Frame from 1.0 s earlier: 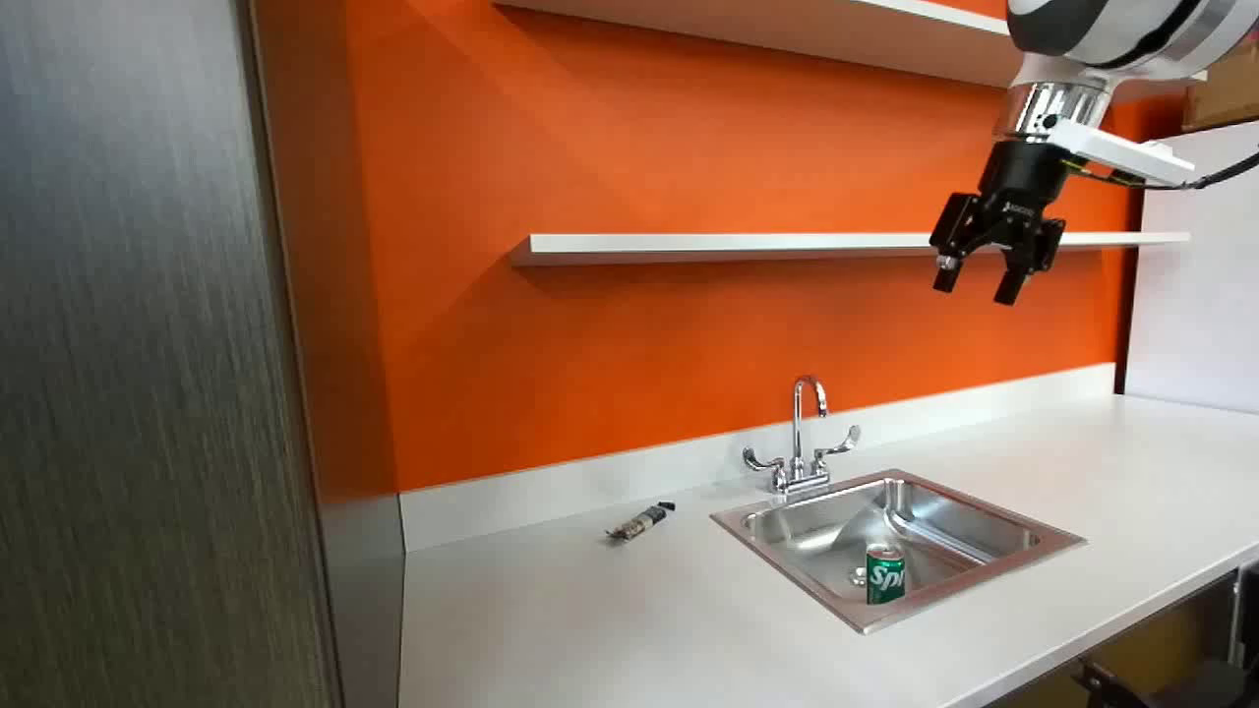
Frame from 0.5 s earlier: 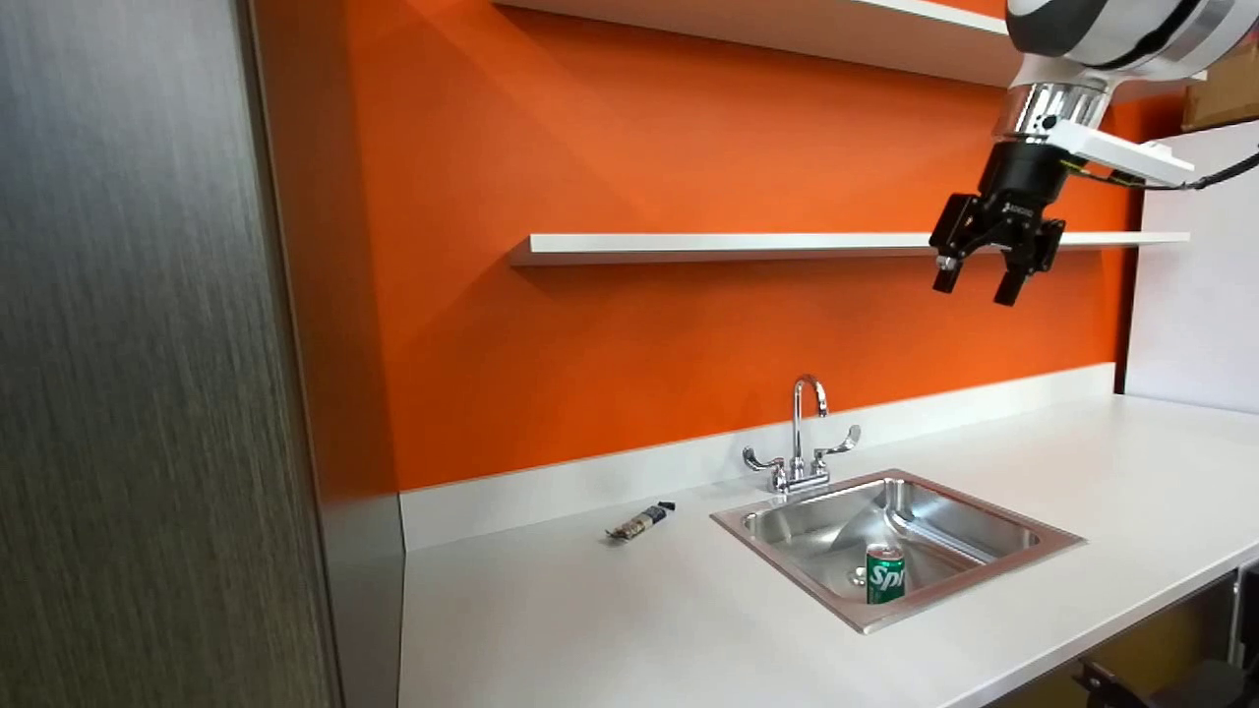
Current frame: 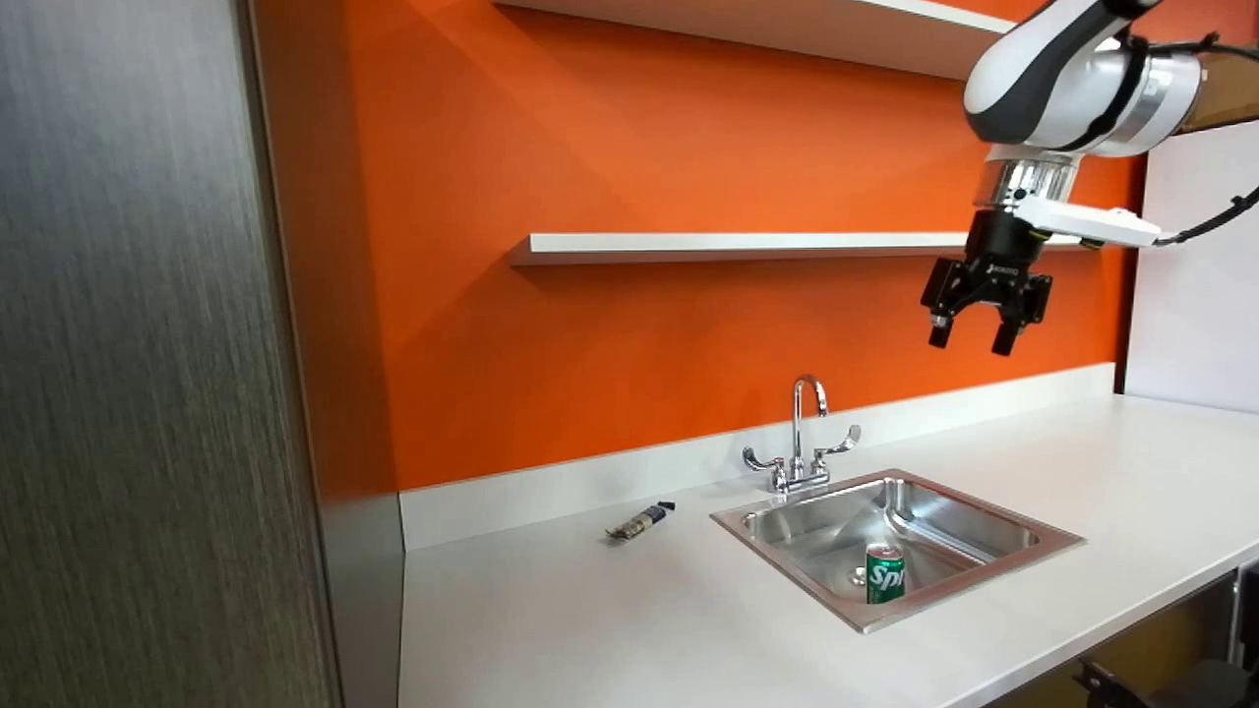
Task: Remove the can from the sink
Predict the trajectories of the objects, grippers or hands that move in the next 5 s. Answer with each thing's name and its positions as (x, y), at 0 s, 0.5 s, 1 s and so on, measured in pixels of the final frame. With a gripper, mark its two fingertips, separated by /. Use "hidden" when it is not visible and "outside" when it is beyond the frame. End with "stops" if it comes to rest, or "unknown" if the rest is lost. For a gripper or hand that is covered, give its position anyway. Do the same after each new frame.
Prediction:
gripper: (996, 355)/(941, 349) (987, 418)/(932, 418) (964, 464)/(911, 464) (937, 493)/(886, 494) (934, 517)/(884, 520) (921, 530)/(873, 536) (917, 542)/(870, 549) (917, 550)/(871, 559) (914, 554)/(868, 565) (911, 560)/(867, 572) (902, 567)/(872, 575)

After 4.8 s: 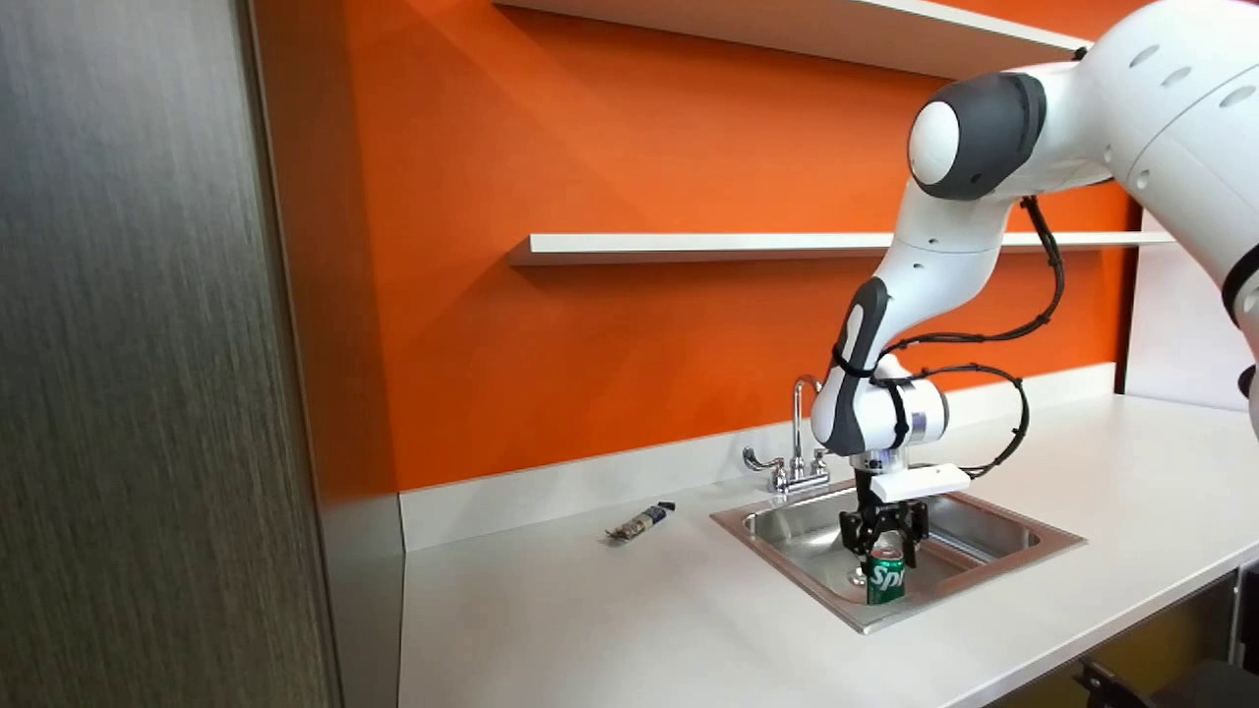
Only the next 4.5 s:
green Sprite can: (885, 576) (883, 575) (871, 551) (867, 531) (862, 511) (826, 528) (817, 546) (816, 569) (819, 581) (822, 590)
gripper: (908, 564)/(869, 575) (900, 565)/(870, 573) (889, 537)/(859, 544) (887, 504)/(856, 511) (878, 493)/(848, 501) (841, 507)/(813, 518) (830, 521)/(804, 535) (827, 544)/(803, 560) (831, 562)/(808, 579) (832, 563)/(809, 583)

